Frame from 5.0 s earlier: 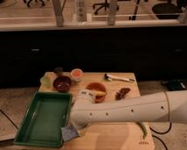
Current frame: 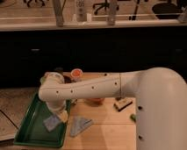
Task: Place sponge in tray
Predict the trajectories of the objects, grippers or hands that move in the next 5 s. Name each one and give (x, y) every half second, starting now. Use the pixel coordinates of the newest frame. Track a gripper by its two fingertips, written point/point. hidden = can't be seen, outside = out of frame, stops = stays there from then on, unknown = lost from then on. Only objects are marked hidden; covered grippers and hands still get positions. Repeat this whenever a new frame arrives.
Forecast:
blue-gray rectangular sponge: (53, 123) (53, 122) (52, 122) (52, 121) (51, 121) (51, 120) (50, 120) (50, 119) (49, 119) stops
robot's right gripper: (59, 118)/(57, 117) (58, 119)/(56, 117) (57, 119)/(55, 117) (56, 118)/(55, 117) (56, 117)/(54, 116) (55, 116)/(53, 115) (54, 115)/(53, 114) (54, 114)/(52, 113) (54, 113)/(52, 112) (53, 113)/(51, 112) (52, 113)/(50, 112)

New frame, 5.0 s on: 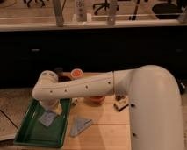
blue-gray rectangular sponge: (48, 118) (48, 117) (48, 117) (47, 117) (47, 117) (46, 117) (46, 117) (46, 117) stops
robot's right gripper: (52, 113)/(50, 112) (51, 113)/(49, 112) (50, 112)/(48, 111) (49, 112)/(47, 112) (48, 112)/(46, 112) (48, 113)/(45, 112) (49, 113)/(43, 112) (50, 113)/(42, 112) stops

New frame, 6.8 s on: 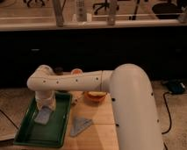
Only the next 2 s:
blue-gray rectangular sponge: (44, 115) (51, 118) stops

